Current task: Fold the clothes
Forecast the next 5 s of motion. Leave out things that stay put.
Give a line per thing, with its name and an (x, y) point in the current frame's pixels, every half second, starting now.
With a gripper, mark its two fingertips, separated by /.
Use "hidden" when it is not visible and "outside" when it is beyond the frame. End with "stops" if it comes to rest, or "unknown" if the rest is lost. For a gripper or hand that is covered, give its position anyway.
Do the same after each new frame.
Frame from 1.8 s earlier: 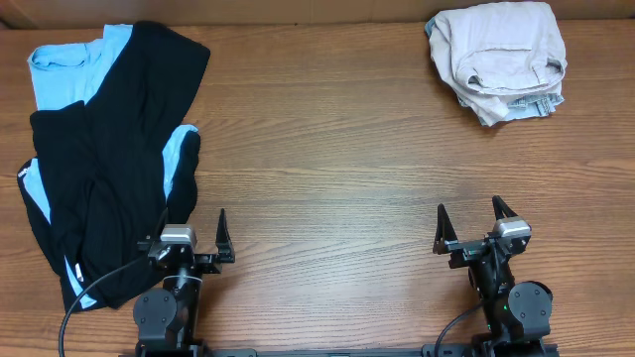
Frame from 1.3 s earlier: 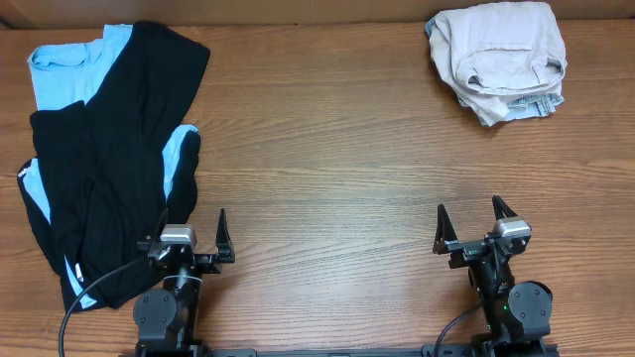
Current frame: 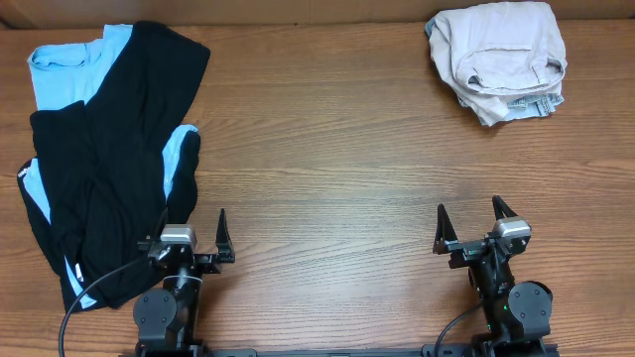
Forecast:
robot's left gripper: (167, 209)/(221, 209) (167, 209)/(221, 209) (167, 209)/(221, 209) (167, 209)/(221, 209) (167, 209)/(221, 209) (167, 209)/(221, 209) (167, 209)/(221, 209) (174, 209)/(227, 211) (159, 208)/(217, 210) (154, 164)/(213, 163) (150, 141)/(197, 140)
robot's right gripper: (442, 206)/(494, 198) (442, 206)/(494, 198) (442, 206)/(494, 198) (442, 206)/(494, 198) (442, 206)/(494, 198) (442, 206)/(494, 198) (442, 206)/(494, 198) (437, 208)/(488, 196) (448, 199)/(504, 185) (438, 133)/(494, 123) (408, 125)/(449, 120)

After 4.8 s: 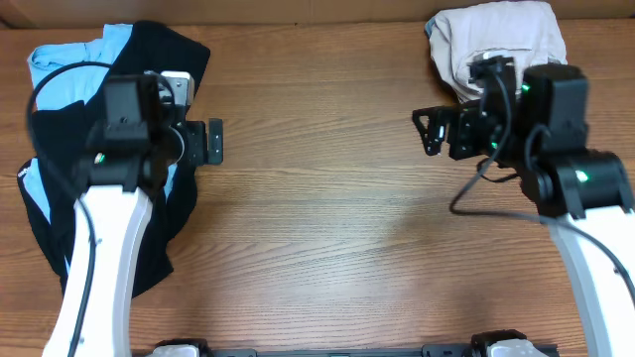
black t-shirt: (119, 161) (119, 161) (119, 161) (120, 159) (153, 148) (236, 137) (282, 134) (298, 138) (298, 145) stops
robot's left gripper: (163, 131)/(217, 132) (133, 161)/(168, 157) (144, 168)/(166, 165) (150, 158)/(150, 158) (262, 109)/(262, 109) (402, 151)/(403, 151) (417, 97)/(417, 97) (455, 119)/(477, 142) (330, 56)/(377, 79) (194, 45)/(249, 51) (183, 50)/(239, 55)
robot's right gripper: (414, 118)/(463, 109) (405, 131)/(438, 128) (404, 132)/(435, 130) (407, 128)/(432, 127) (473, 95)/(499, 101) (545, 103)/(574, 118) (544, 104)/(575, 120) (600, 110)/(631, 139) (553, 114)/(583, 138) (406, 137)/(441, 142) (377, 167)/(405, 170)

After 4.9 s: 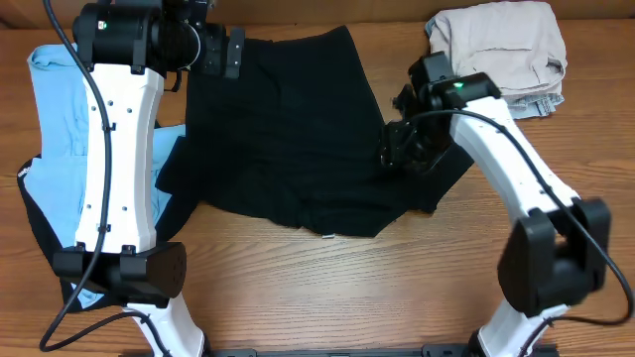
black t-shirt: (298, 145) (298, 145) (327, 154) (403, 169) (433, 176) (433, 176) (386, 172) (339, 169) (312, 167) (297, 165) (279, 163)
robot's left gripper: (184, 50)/(240, 55) (173, 49)/(231, 55) (179, 64)/(233, 69) (203, 78)/(250, 84) (273, 83)/(310, 95) (274, 87)/(312, 98) (291, 94)/(294, 95) (219, 118)/(219, 118) (171, 125)/(171, 125) (141, 86)/(141, 86) (132, 79)/(132, 79)
robot's right gripper: (377, 163)/(405, 166) (379, 179)/(406, 182) (415, 194)/(443, 203) (506, 198)/(529, 221) (526, 166)/(546, 195) (544, 143)/(567, 170) (542, 144)/(563, 169) (469, 143)/(493, 158) (395, 178)/(423, 185) (389, 194)/(420, 202) (378, 201)/(409, 206)

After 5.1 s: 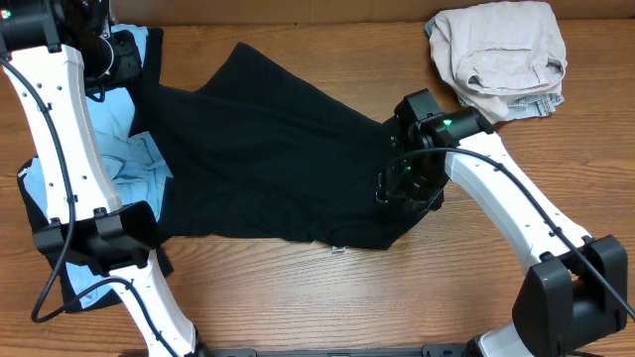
black t-shirt: (276, 163) (278, 163) (278, 163) (285, 157) (293, 144) stops
robot's left gripper: (132, 79)/(132, 79) (144, 77)/(144, 77) (144, 77)/(144, 77) (127, 103)/(127, 103) (147, 140)/(148, 140) (165, 169)/(166, 169) (146, 126)/(146, 126) (143, 113)/(144, 113) stops
robot's right gripper: (377, 201)/(409, 206) (378, 207)/(409, 213) (392, 203)/(419, 211) (414, 157)/(434, 169) (416, 122)/(434, 130) (420, 100)/(441, 107) (373, 110)/(404, 109) (275, 191)/(302, 173) (269, 187)/(296, 166) (279, 187)/(293, 178) (305, 196)/(305, 196)

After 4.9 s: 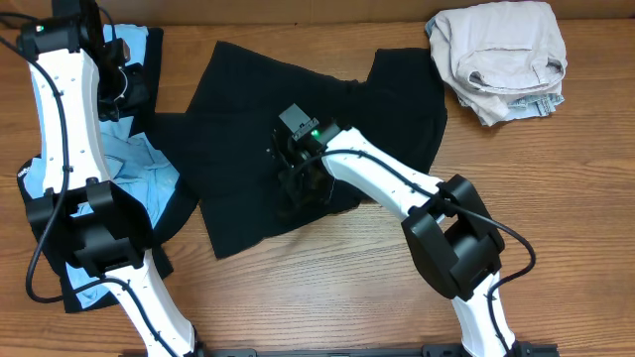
black t-shirt: (297, 141) (291, 142) (286, 144) (281, 146) (280, 146) (287, 145) (296, 144) (301, 145) stops
robot's left gripper: (142, 112)/(142, 112) (120, 129)/(120, 129) (120, 127)/(121, 127) (116, 140)/(116, 140) (120, 151)/(121, 150) (131, 145)/(132, 144) (169, 199)/(169, 199) (184, 211)/(184, 211) (175, 175)/(176, 175) stops
robot's right gripper: (302, 196)/(302, 196) (312, 176)/(337, 170) (343, 182)/(369, 178) (374, 203)/(374, 203) (367, 180)/(392, 182) (367, 185)/(391, 190) (418, 145)/(439, 153) (416, 144)/(443, 152) (287, 181)/(318, 169) (241, 229)/(271, 215) (255, 229)/(262, 226)

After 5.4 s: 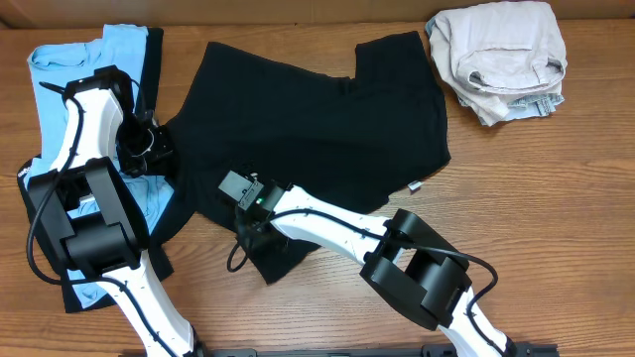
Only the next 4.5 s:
black t-shirt: (303, 146) (303, 144) (306, 143) (306, 131) (310, 129) (317, 139) (317, 139) (318, 140) (319, 141) (319, 132)
robot's left gripper: (171, 173)/(172, 173) (171, 173)/(172, 173) (171, 173)/(172, 173) (165, 176)/(165, 175) (178, 183)/(178, 183) (184, 187)/(184, 186) (183, 180)/(183, 180) (183, 179)/(183, 179) (183, 179)/(183, 179) (172, 158)/(172, 158)
robot's right gripper: (267, 231)/(268, 231) (314, 182)/(331, 182) (327, 193)/(343, 194) (393, 188)/(393, 188) (438, 188)/(451, 191) (418, 224)/(438, 226) (394, 176)/(421, 177) (388, 209)/(414, 208) (382, 203)/(400, 203) (419, 173)/(419, 173)

